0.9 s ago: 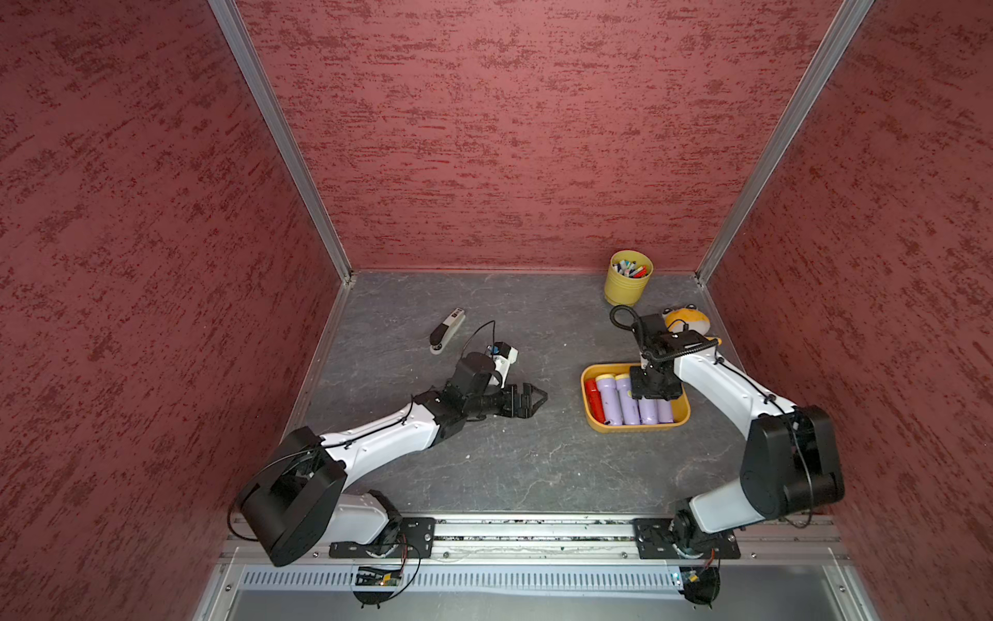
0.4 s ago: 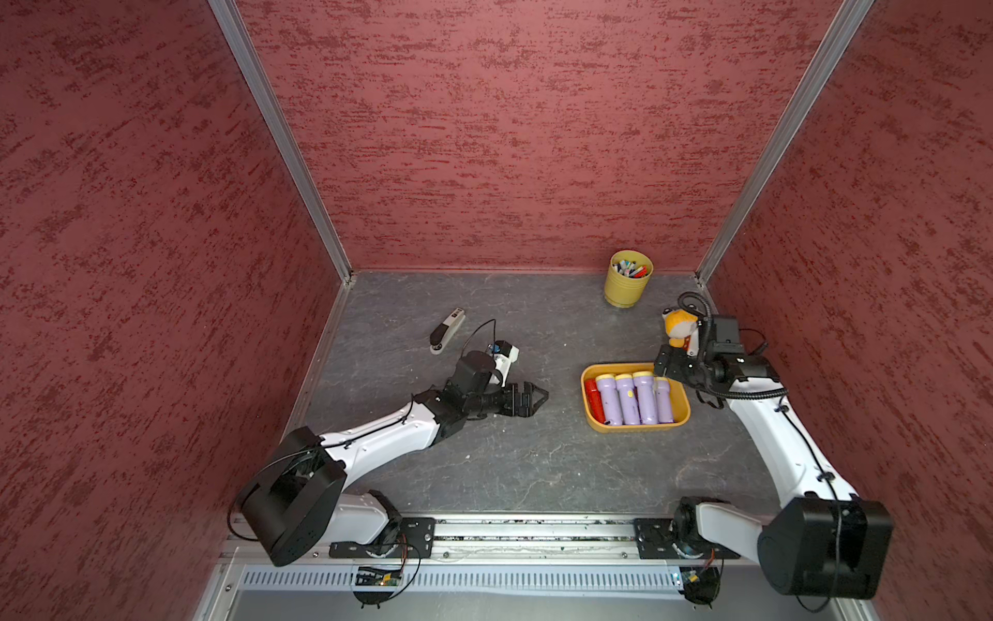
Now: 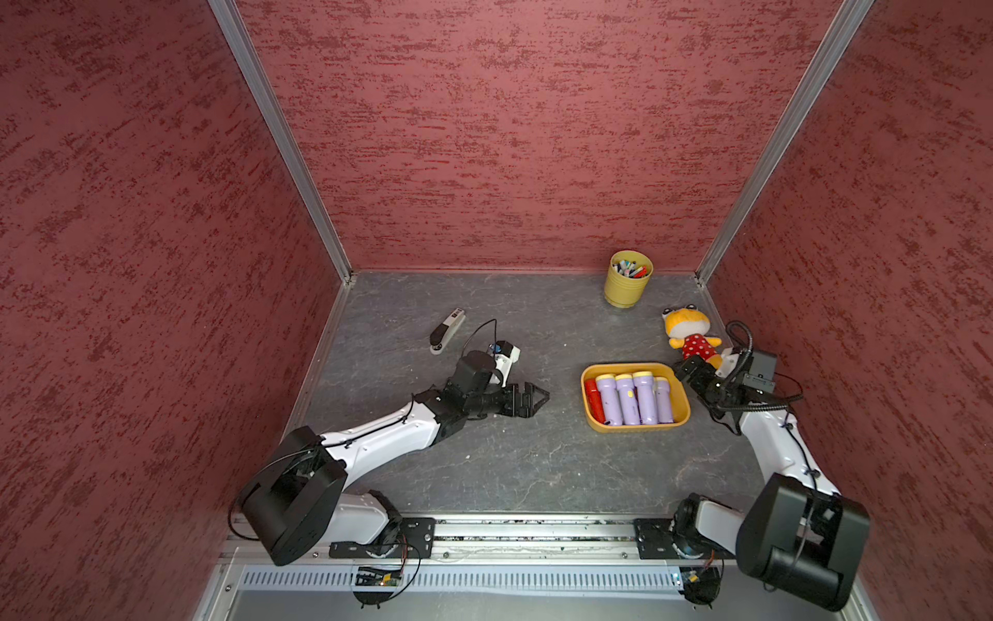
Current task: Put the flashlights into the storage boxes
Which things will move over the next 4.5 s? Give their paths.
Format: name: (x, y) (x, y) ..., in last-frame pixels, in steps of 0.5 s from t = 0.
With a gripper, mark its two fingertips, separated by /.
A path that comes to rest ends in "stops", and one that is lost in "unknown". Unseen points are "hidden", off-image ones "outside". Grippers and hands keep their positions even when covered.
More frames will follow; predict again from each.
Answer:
yellow tray of flashlights: (636, 397) (626, 396) (601, 396) (567, 396) stops
robot's left gripper: (520, 392)/(548, 396) (522, 390)/(551, 395) (519, 386)/(548, 389) (478, 371)/(509, 366) (402, 357)/(440, 344) (373, 353)/(411, 340) (375, 358)/(413, 349) (378, 350)/(415, 343) stops
robot's right gripper: (673, 365)/(698, 392) (663, 367)/(684, 392) (629, 366)/(649, 388) (590, 368)/(611, 387) (645, 342)/(683, 353) (649, 352)/(688, 361) (647, 349)/(686, 355) stops

